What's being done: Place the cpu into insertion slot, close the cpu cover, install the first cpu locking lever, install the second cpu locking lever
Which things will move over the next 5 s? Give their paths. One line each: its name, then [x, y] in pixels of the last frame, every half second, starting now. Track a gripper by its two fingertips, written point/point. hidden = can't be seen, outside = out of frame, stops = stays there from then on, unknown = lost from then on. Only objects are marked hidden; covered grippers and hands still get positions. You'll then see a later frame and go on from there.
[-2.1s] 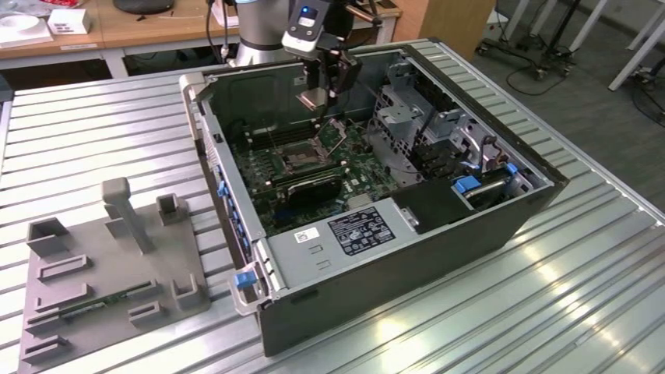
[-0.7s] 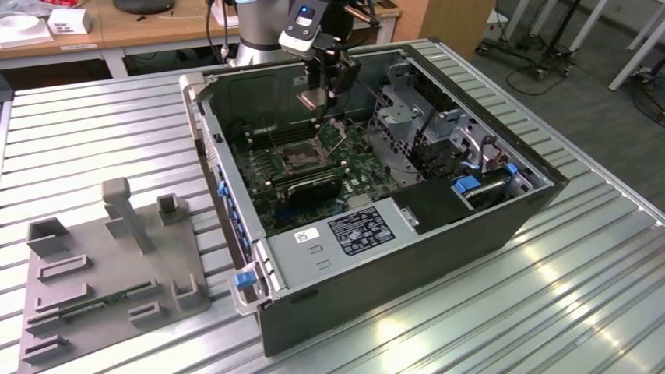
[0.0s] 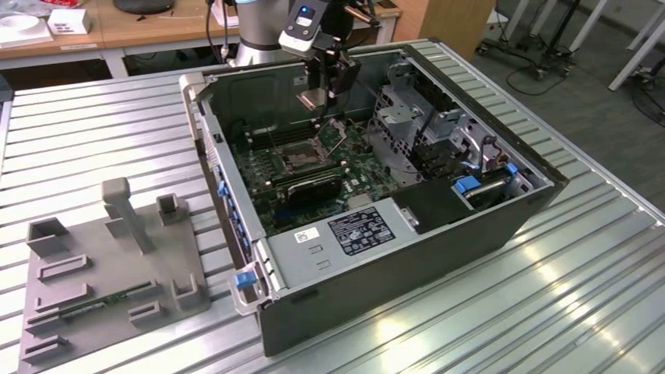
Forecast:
square silver CPU: [312, 99] [312, 99] [312, 100] [311, 102] [311, 104] [310, 106] [309, 108] stops
gripper: [332, 112]/[317, 97] [332, 112]/[318, 97] [331, 113]/[319, 97] [331, 114]/[320, 98] [331, 117]/[320, 101] [329, 120]/[319, 104] [327, 122]/[318, 106] stops

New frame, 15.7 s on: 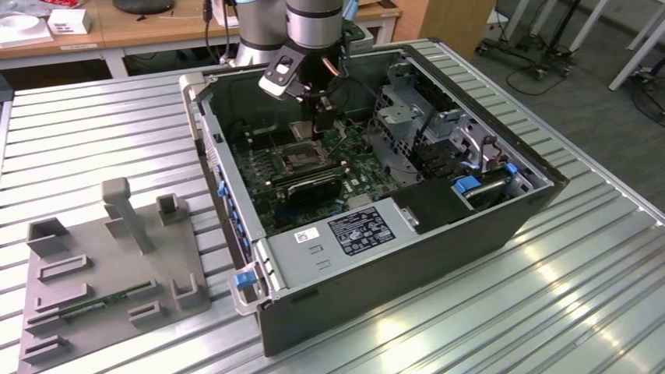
square silver CPU: [303, 130] [303, 131] [302, 131] [302, 131] [302, 132] [302, 132] [302, 133] [302, 135] [302, 138] [302, 141] [301, 144]
gripper: [320, 143]/[311, 127] [320, 143]/[311, 127] [319, 143]/[310, 127] [319, 144]/[310, 128] [319, 145]/[310, 129] [319, 145]/[310, 129] [319, 145]/[310, 129] [318, 149]/[310, 132] [318, 152]/[309, 136] stops

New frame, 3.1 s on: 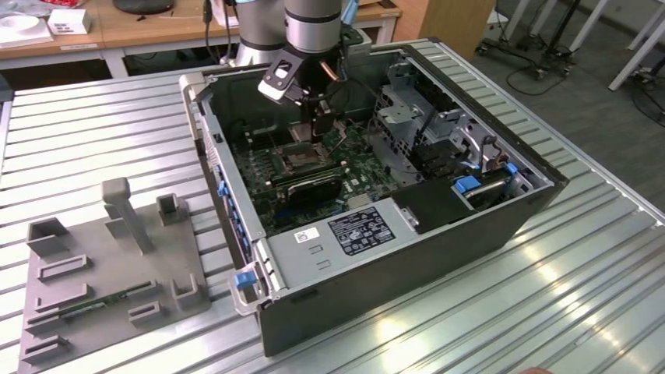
square silver CPU: [302, 133] [302, 136] [302, 139] [302, 141] [301, 144] [301, 146] stops
gripper: [319, 146]/[310, 130] [318, 149]/[310, 133] [318, 153]/[309, 136] [318, 155]/[309, 139] [317, 157]/[309, 141] stops

